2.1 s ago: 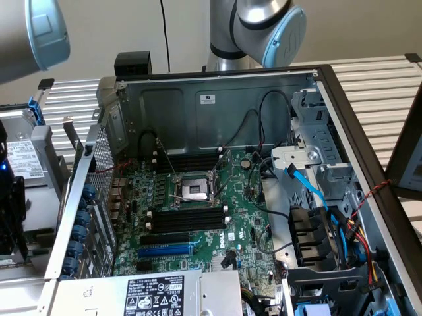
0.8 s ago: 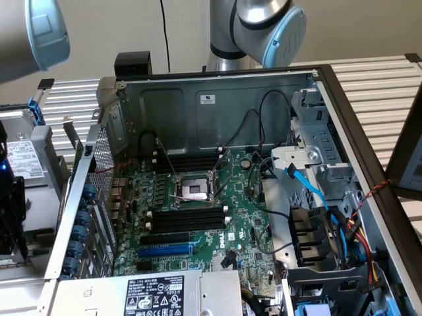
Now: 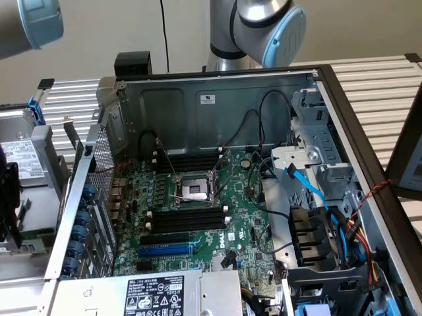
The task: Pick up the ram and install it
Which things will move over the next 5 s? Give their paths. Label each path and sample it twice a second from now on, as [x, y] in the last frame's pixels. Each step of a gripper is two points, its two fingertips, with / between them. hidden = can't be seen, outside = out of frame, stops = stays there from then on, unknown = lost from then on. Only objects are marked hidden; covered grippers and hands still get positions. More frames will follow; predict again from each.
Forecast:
green RAM stick: [11, 248] [10, 237] [8, 226] [7, 215] [7, 206] hidden hidden hidden hidden hidden hidden

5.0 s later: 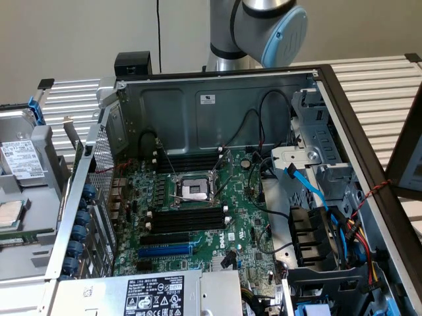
green RAM stick: hidden hidden [5, 118] [9, 117] [13, 116] [25, 114] [43, 113] [60, 111] [78, 110] [96, 108] [114, 107]
black robot gripper: outside outside outside outside [23, 115]/[25, 111] [34, 114]/[36, 110] [53, 113]/[54, 108] [71, 111]/[73, 107] [90, 110]/[91, 106] [109, 108]/[110, 104] [127, 107]/[129, 103]

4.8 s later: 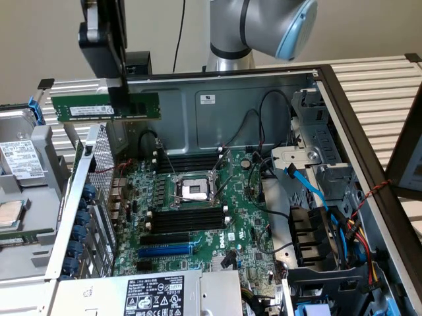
green RAM stick: [107, 107] [124, 106] [142, 105] [160, 103] [177, 102] [193, 101] [193, 101] [192, 101] stops
black robot gripper: [120, 107]/[121, 103] [139, 106]/[139, 102] [157, 105]/[157, 101] [174, 103]/[175, 99] [192, 102]/[192, 98] [207, 101]/[207, 97] [207, 101]/[207, 97] [207, 101]/[207, 97] stops

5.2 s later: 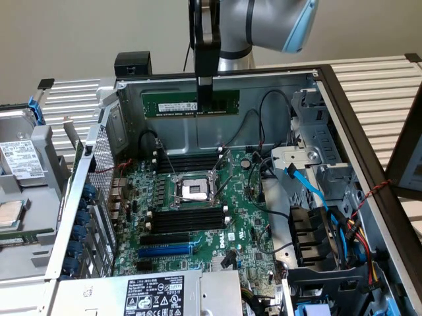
green RAM stick: [191, 104] [187, 103] [185, 104] [185, 104] [184, 102] [183, 112] [184, 123] [184, 132] [186, 139] [188, 145] [189, 150]
black robot gripper: [205, 104]/[205, 100] [200, 103]/[200, 100] [198, 104]/[198, 100] [197, 103]/[197, 99] [196, 102]/[196, 98] [195, 113]/[195, 109] [196, 123]/[196, 119] [196, 133]/[196, 129] [198, 139]/[198, 135] [200, 145]/[200, 142] [201, 151]/[201, 147]

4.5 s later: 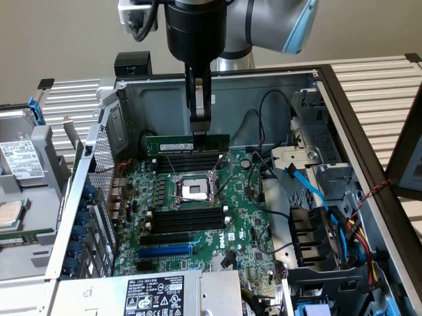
green RAM stick: [188, 145] [189, 150] [190, 155] [191, 160] [192, 165] [191, 170] [190, 175] [189, 180] [189, 185] [189, 189] [189, 194]
black robot gripper: [200, 145]/[200, 142] [201, 151]/[201, 147] [202, 156]/[202, 152] [202, 161]/[202, 157] [203, 166]/[203, 162] [201, 171]/[201, 167] [200, 176]/[200, 172] [200, 180]/[200, 176] [200, 185]/[200, 181] [199, 189]/[199, 185] [199, 194]/[199, 190]

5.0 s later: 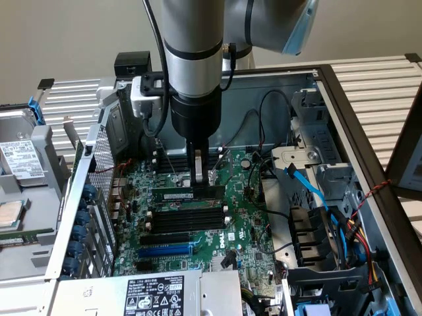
green RAM stick: [189, 194] [188, 198] [187, 203] [186, 207] [186, 210] [186, 211] stops
black robot gripper: [199, 194]/[199, 190] [199, 198]/[199, 194] [198, 203]/[198, 199] [197, 207]/[197, 204] [197, 210]/[197, 207] [197, 211]/[197, 208] stops

